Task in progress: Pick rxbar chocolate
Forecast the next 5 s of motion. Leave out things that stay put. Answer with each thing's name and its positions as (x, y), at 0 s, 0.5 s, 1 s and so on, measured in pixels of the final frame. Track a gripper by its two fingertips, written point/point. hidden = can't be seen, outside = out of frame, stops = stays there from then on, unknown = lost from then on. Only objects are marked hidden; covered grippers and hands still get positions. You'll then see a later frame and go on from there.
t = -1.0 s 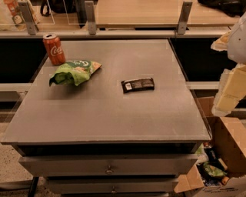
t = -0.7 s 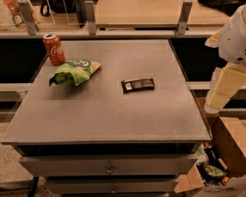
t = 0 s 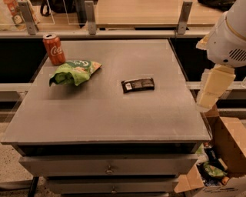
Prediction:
black chocolate rxbar: (138, 85) (138, 85) (138, 85) (138, 85) (138, 85) (138, 85) (138, 85) (138, 85) (138, 85) (138, 86) (137, 90)
robot gripper: (202, 109)/(198, 46) (188, 105)/(184, 48) (175, 99)/(169, 49) (168, 96)/(162, 52) (163, 95)/(158, 55) (160, 99)/(154, 63) (156, 100)/(151, 68) (152, 101)/(147, 71) (151, 102)/(145, 73) (151, 101)/(146, 75) (149, 97)/(145, 81)

